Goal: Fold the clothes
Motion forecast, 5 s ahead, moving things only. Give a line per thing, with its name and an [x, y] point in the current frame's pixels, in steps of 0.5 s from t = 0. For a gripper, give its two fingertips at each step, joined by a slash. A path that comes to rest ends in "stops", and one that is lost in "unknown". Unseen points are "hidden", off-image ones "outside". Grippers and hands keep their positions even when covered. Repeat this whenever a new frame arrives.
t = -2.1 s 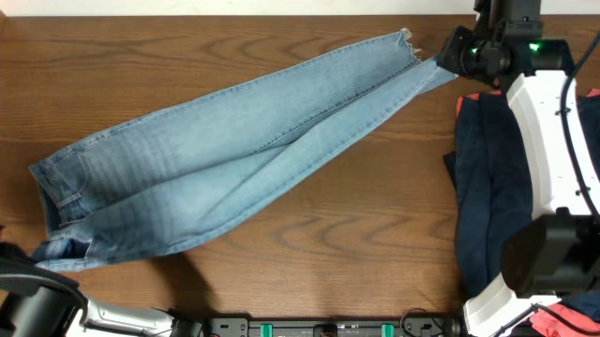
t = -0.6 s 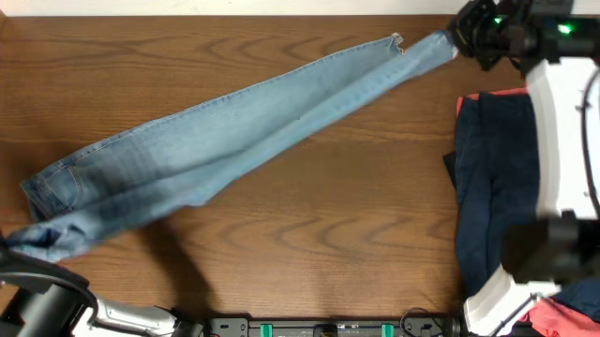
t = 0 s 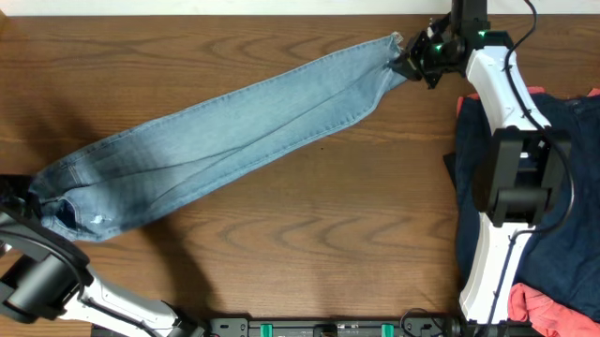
light blue jeans: [212, 142] [216, 178] [216, 161] [216, 160] [216, 160] [216, 160] [216, 160] [218, 162] [227, 170] [236, 179] [240, 183]
robot's left gripper: [40, 221]/[40, 220] outside [24, 240]/[24, 238] [42, 235]/[42, 234] [16, 252]/[22, 226] [24, 237]/[32, 211] [41, 177]/[55, 154] [97, 150]/[117, 133] [103, 153]/[124, 137] [104, 171]/[124, 156] [77, 173]/[104, 152]
robot's right gripper: [391, 65]/[391, 65] [465, 63]/[465, 63] [403, 39]/[405, 41] [393, 53]/[393, 53] [405, 62]/[410, 63] [395, 71]/[413, 74] [371, 69]/[389, 73] [350, 65]/[371, 74] [377, 104]/[377, 104] [408, 97]/[428, 100] [271, 159]/[278, 143]

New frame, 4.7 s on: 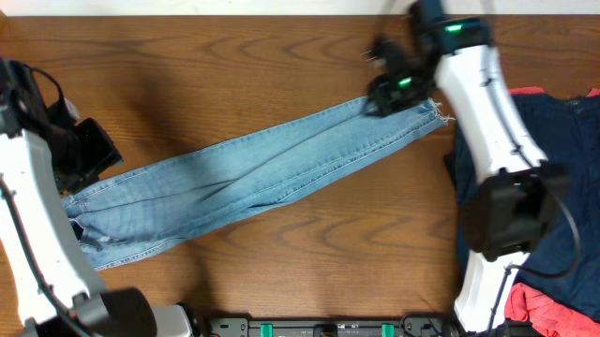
light blue jeans: [240, 183] [240, 183] [240, 183] [242, 185] [246, 193] [246, 193] [246, 193] [244, 194] [241, 199] [239, 204] [238, 206]
robot's left gripper: [101, 174]/[122, 159] [73, 186]/[100, 163] [63, 214]/[92, 187] [61, 216]/[92, 187] [61, 215]/[94, 183] [58, 215]/[91, 183] [48, 212]/[85, 176] [49, 212]/[87, 175] [45, 206]/[83, 170] stops
robot's right gripper: [360, 113]/[376, 107] [231, 196]/[234, 174] [196, 233]/[194, 205] [191, 220]/[191, 220] [198, 222]/[198, 220] [180, 211]/[181, 180] [155, 227]/[156, 183] [161, 244]/[161, 240] [163, 250]/[163, 250] [161, 270]/[161, 265] [155, 282]/[156, 246]

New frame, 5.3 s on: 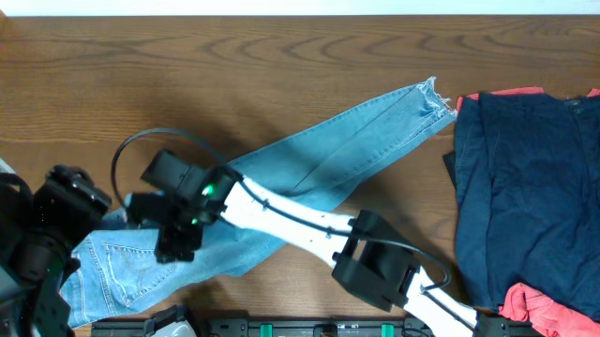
light blue jeans: [238, 206] [238, 206] [238, 206] [238, 206] [238, 206] [238, 206] [238, 206] [238, 206] [238, 206] [239, 206] [251, 202]
robot's left gripper: [42, 206]/[82, 167] [33, 185]/[85, 143] [35, 190]/[79, 148] [39, 192]/[83, 149] stops
robot's right gripper: [161, 259]/[168, 222] [189, 196]/[204, 167] [269, 118]/[299, 108] [422, 77]/[444, 89] [417, 106]/[433, 115] [427, 112]/[427, 112] [422, 109]/[438, 117] [424, 115]/[437, 121] [425, 118]/[433, 122] [432, 117]/[432, 117] [462, 94]/[462, 94]

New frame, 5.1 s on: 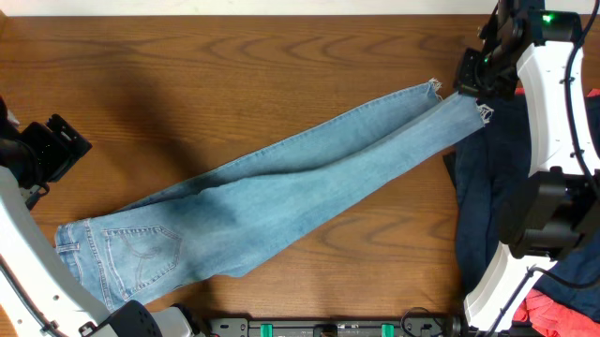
light blue jeans: [254, 201] [250, 199] [249, 198] [249, 198] [249, 198] [249, 198] [252, 196] [279, 180] stops
robot's left gripper: [41, 189]/[84, 146] [41, 189]/[84, 146] [46, 195]/[88, 153] [40, 219]/[79, 175] [66, 182]/[92, 150] [20, 198]/[48, 162] [29, 174]/[54, 143] [28, 173]/[55, 143] [41, 187]/[69, 159] [77, 190]/[100, 171] [102, 202]/[120, 184]
robot's right gripper: [462, 89]/[462, 89] [434, 65]/[455, 76] [406, 103]/[431, 107] [393, 91]/[419, 91] [345, 107]/[352, 105] [289, 171]/[289, 171] [292, 167]/[292, 167] [348, 120]/[357, 122] [319, 131]/[334, 128] [309, 166]/[323, 166] [305, 163]/[319, 163]

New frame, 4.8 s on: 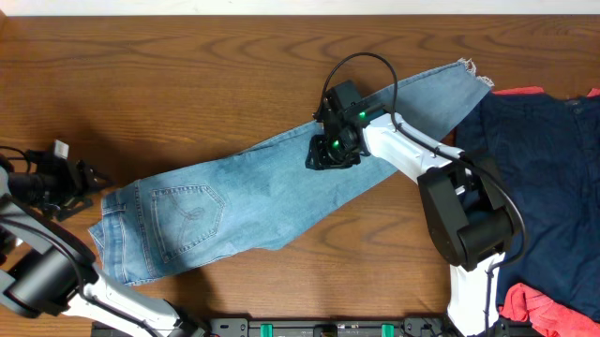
light blue jeans: [279, 180] [279, 181] [279, 183] [277, 185] [275, 185] [274, 182] [272, 166] [272, 166] [269, 167] [265, 169] [261, 171]
robot's left gripper: [95, 201]/[115, 182] [120, 195]/[124, 191] [102, 246]/[103, 245] [95, 262]/[96, 260] [91, 277]/[97, 270] [105, 262]/[107, 259] [89, 172]/[89, 171] [103, 192]/[103, 191] [116, 262]/[116, 261] [93, 241]/[93, 240] [95, 243]/[95, 242]
robot's right gripper: [306, 164]/[320, 164] [305, 162]/[317, 162] [306, 159]/[318, 160] [305, 157]/[316, 159] [305, 156]/[317, 158] [305, 151]/[317, 153] [300, 138]/[318, 136] [306, 144]/[326, 142] [315, 141]/[335, 141] [280, 189]/[294, 178] [255, 223]/[259, 218]

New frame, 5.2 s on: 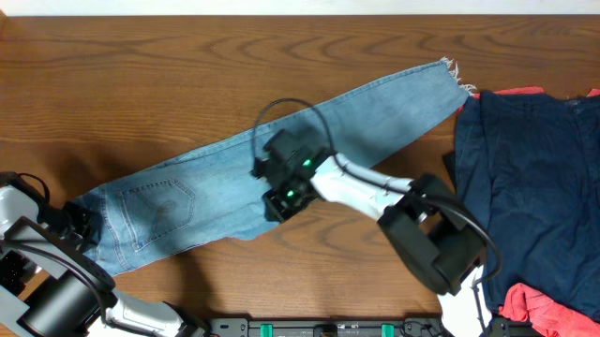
light blue jeans: [260, 172] [260, 170] [258, 172] [254, 174] [252, 175] [244, 178] [216, 184] [197, 185] [229, 172] [315, 144] [323, 133]
robot's left gripper: [97, 242]/[98, 240] [128, 201]/[128, 200] [148, 251]/[148, 250] [124, 239]/[127, 235] [70, 213]/[73, 209] [126, 211]/[126, 210] [72, 233]/[73, 232] [72, 219]/[72, 218] [59, 189]/[59, 188] [82, 176]/[83, 174] [68, 165]/[69, 164]
robot's right gripper: [269, 216]/[272, 214] [287, 141]/[295, 136] [277, 154]/[279, 154] [308, 130]/[314, 131] [377, 106]/[396, 110] [416, 106]/[436, 113] [407, 117]/[434, 125] [391, 108]/[409, 113] [392, 124]/[392, 124] [484, 65]/[484, 65] [440, 11]/[440, 11]

